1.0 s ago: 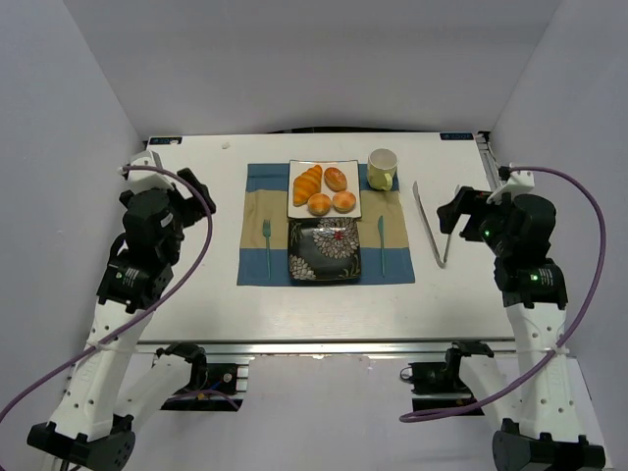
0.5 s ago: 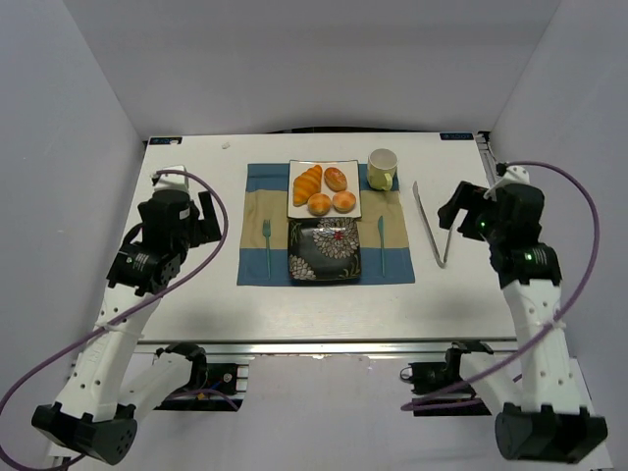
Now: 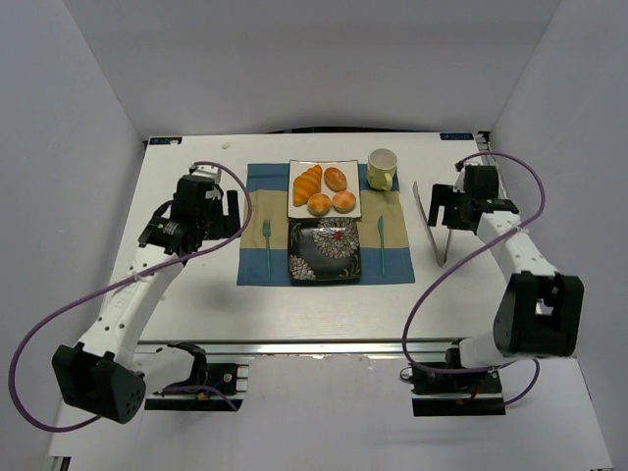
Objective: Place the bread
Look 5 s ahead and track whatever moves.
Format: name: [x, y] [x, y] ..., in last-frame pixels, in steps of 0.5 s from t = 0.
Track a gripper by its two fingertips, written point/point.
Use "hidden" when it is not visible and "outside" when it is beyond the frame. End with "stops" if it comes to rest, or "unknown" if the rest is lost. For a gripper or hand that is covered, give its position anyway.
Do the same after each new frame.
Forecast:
metal tongs: [438, 226] [438, 226] [438, 226] [437, 222] [442, 205] [433, 186] [381, 199] [360, 210] [358, 214] [360, 213] [371, 191]
round bread roll: [343, 201] [343, 201] [343, 201] [343, 201] [343, 201] [343, 201] [343, 201] [343, 201] [344, 201] [347, 197] [353, 166]
robot's left gripper: [200, 225]/[235, 223] [198, 221]/[234, 220] [195, 225]/[232, 223] [194, 228]/[231, 227] [193, 232]/[230, 230] [190, 233]/[227, 229] [192, 234]/[228, 227] stops
robot's right gripper: [430, 220]/[461, 224] [427, 226]/[457, 229] [424, 237]/[452, 240] [426, 232]/[449, 234] [433, 217]/[452, 221] [442, 179]/[463, 183] [366, 212]/[385, 211] [356, 217]/[374, 215] [353, 223]/[371, 220] [358, 224]/[369, 222] [367, 196]/[380, 194]

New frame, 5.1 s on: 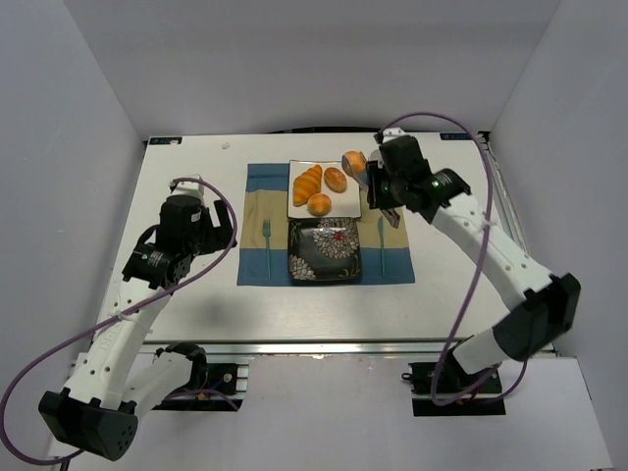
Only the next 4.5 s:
metal tongs: [372, 188] [356, 249] [348, 250] [346, 251] [347, 249] [395, 214] [443, 218] [443, 236] [443, 244] [444, 244]
round bread roll: [354, 163] [335, 233] [327, 235] stops
robot's right gripper: [368, 200]/[381, 198] [355, 260]/[366, 256] [351, 258]/[362, 255] [344, 263]/[362, 257] [343, 262]/[366, 256] [384, 220]/[410, 220] [437, 225]/[462, 229] [435, 245]/[458, 248] [434, 242]/[464, 247] [437, 200]/[468, 210]

